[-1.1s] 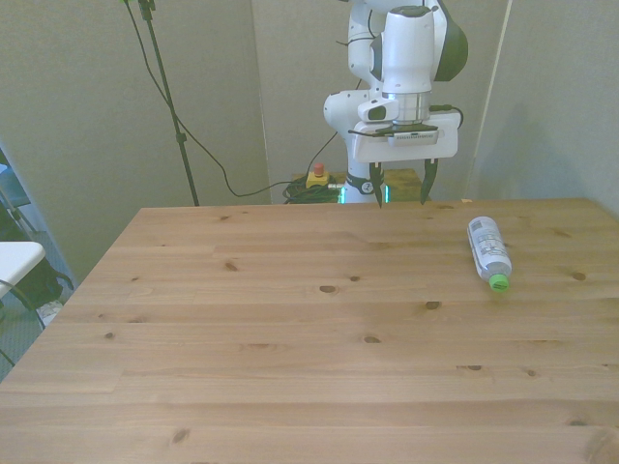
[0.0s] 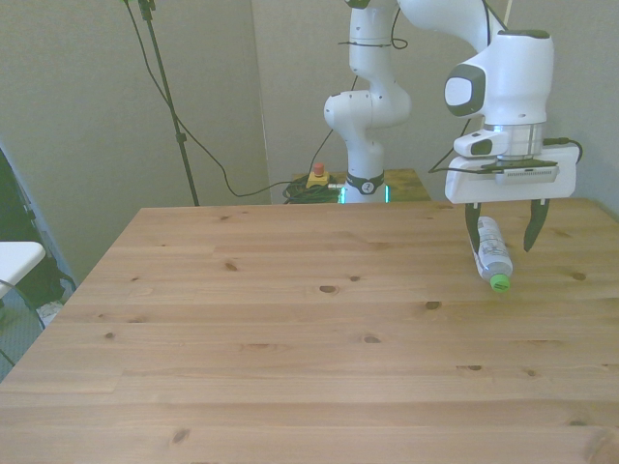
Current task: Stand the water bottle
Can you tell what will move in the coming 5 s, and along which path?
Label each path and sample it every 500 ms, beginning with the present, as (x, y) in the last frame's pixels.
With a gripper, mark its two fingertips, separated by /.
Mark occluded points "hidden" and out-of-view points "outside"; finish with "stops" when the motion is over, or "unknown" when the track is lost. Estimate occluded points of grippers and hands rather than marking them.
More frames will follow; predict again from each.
white bottle with green cap: (489, 251) (489, 251) (489, 251) (489, 251) (492, 251) (492, 251) (489, 251) (490, 247) (459, 239) (434, 253) (412, 274)
white robot gripper with dark fingers: (478, 254)/(527, 252) (480, 274)/(530, 273) (481, 288)/(530, 290) (478, 295)/(526, 298) (485, 297)/(516, 299) (489, 298)/(510, 299) (492, 293)/(513, 293) (498, 251)/(521, 251) (463, 212)/(487, 215) (433, 216)/(456, 222) (405, 231)/(429, 239)

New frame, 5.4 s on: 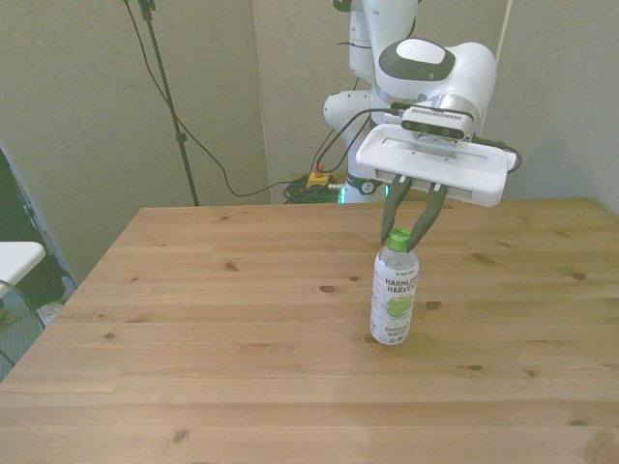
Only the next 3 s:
white bottle with green cap: (395, 291) (385, 298) stops
white robot gripper with dark fingers: (383, 244)/(407, 252) (371, 253)/(396, 262) (358, 253)/(387, 264) (344, 237)/(386, 249) (344, 203)/(399, 215) (356, 211)/(408, 218) (364, 216)/(413, 219)

